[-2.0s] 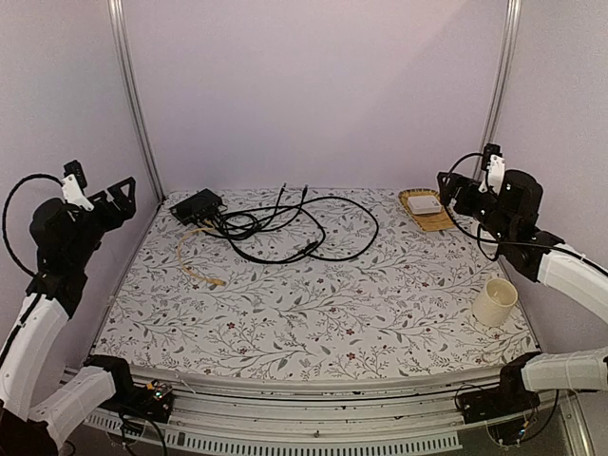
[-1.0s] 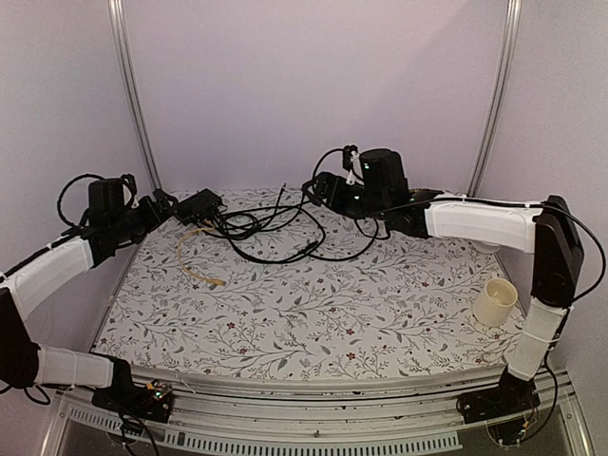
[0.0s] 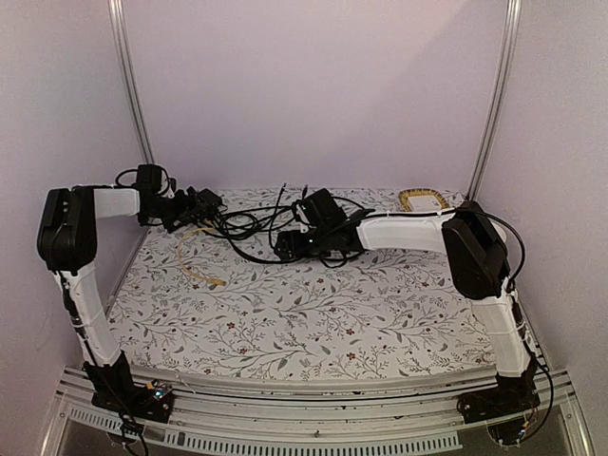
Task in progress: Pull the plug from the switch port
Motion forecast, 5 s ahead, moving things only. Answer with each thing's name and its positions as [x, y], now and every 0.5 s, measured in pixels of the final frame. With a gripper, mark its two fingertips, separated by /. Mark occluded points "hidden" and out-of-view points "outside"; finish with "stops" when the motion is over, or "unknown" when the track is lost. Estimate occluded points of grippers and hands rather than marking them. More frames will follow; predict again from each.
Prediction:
black network switch: [197, 207] [197, 207] [197, 207] [199, 208] [220, 219] [255, 241] [276, 261] [290, 275] stops
yellow ethernet cable: [188, 258] [188, 258] [188, 258] [195, 261] [211, 283] [240, 317] [259, 337] [269, 349] stops
tangled black cables: [277, 226] [277, 226] [277, 226] [278, 226] [300, 241] [337, 273] [361, 300] [377, 318] stops
robot's left gripper: [186, 221]/[206, 204] [192, 239]/[208, 220] [202, 231]/[208, 216] [214, 230]/[215, 225] [232, 239]/[233, 237] [274, 281]/[275, 279] [308, 316]/[313, 311] [287, 308]/[310, 294] [269, 251]/[295, 246] [276, 252]/[299, 260] [275, 250]/[297, 262]
robot's right gripper: [277, 250]/[306, 248] [277, 245]/[307, 243] [285, 248]/[315, 244] [297, 250]/[327, 246] [307, 249]/[338, 246] [323, 259]/[355, 258] [324, 256]/[355, 252] [324, 262]/[351, 254] [321, 271]/[345, 263] [319, 273]/[339, 265] [320, 276]/[334, 271]

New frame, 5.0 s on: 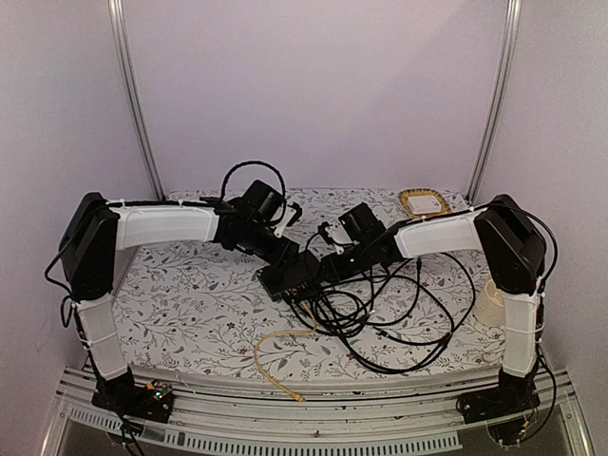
robot's left gripper: [275, 249]/[296, 260] [277, 264]/[297, 278] [279, 266]/[298, 282] [280, 267]/[299, 284] [279, 264]/[298, 282] [280, 264]/[299, 282] [280, 263]/[298, 282] [280, 262]/[298, 281] [281, 261]/[298, 277] stops

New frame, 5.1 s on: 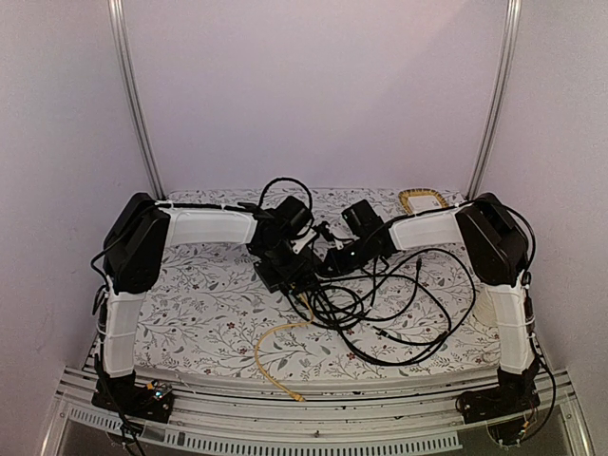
robot's left gripper: [282, 261]/[298, 276] [282, 262]/[299, 276] [283, 262]/[299, 276] [282, 260]/[298, 273] [284, 261]/[300, 274] [283, 260]/[299, 273] [283, 260]/[299, 272] [283, 260]/[299, 272] [280, 257]/[300, 271] [269, 251]/[293, 264] [259, 261]/[283, 274]
robot's right gripper: [321, 274]/[323, 274] [321, 275]/[323, 275] [322, 274]/[324, 274] [321, 273]/[323, 272] [323, 273]/[325, 273] [321, 272]/[324, 272] [323, 270]/[326, 270] [329, 274]/[331, 274] [332, 268]/[333, 269] stops

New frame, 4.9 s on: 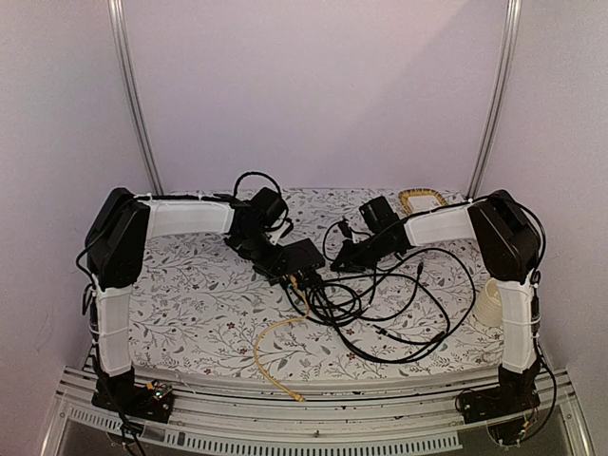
black power adapter with thin cord: [261, 270] [254, 282] [254, 281] [247, 272] [219, 231] [188, 240] [178, 246] [178, 251] stops
robot's left gripper: [260, 260]/[284, 272] [260, 263]/[278, 272] [262, 265]/[264, 265] [251, 254]/[251, 254] [210, 207]/[210, 207] [170, 220]/[171, 220] [168, 230]/[168, 230] [162, 242]/[181, 235] [158, 226]/[181, 215] [181, 230]/[208, 220] [246, 258]/[272, 256]
robot's right gripper: [332, 269]/[334, 270] [331, 270]/[333, 270] [331, 270]/[333, 270] [326, 268]/[330, 269] [304, 262]/[317, 261] [308, 262]/[321, 261] [309, 269]/[322, 267] [308, 270]/[322, 269] [310, 268]/[325, 266] [315, 266]/[330, 264] [304, 249]/[319, 247]

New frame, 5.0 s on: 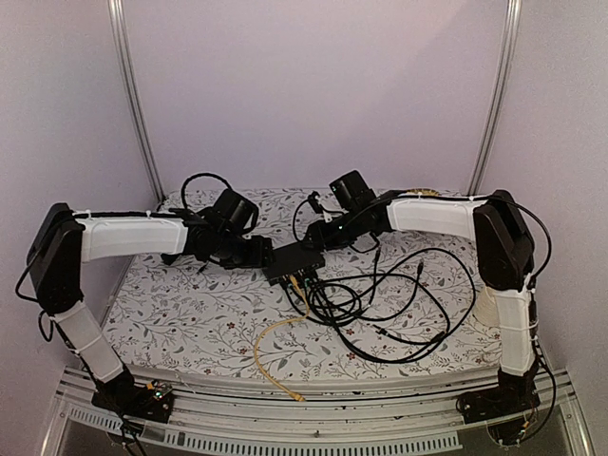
robot's left gripper: [249, 260]/[274, 259] [272, 271]/[291, 268] [267, 293]/[283, 285] [272, 292]/[283, 279] [275, 292]/[281, 279] [278, 290]/[281, 279] [283, 287]/[285, 276] [279, 286]/[279, 277] [282, 284]/[283, 276] [283, 282]/[284, 278] [283, 280]/[283, 278]
robot's right gripper: [303, 247]/[317, 245] [301, 255]/[308, 253] [298, 253]/[304, 253] [297, 254]/[302, 253] [296, 254]/[302, 254] [297, 254]/[302, 254] [298, 254]/[303, 254] stops

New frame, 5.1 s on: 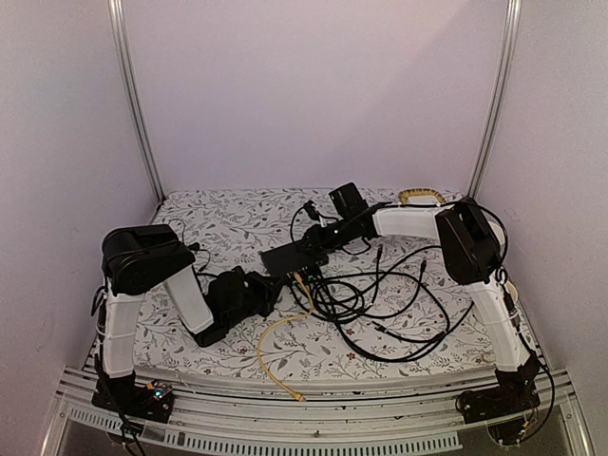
robot's right gripper: [300, 250]/[307, 250] [316, 247]/[325, 247] [319, 251]/[329, 251] stops

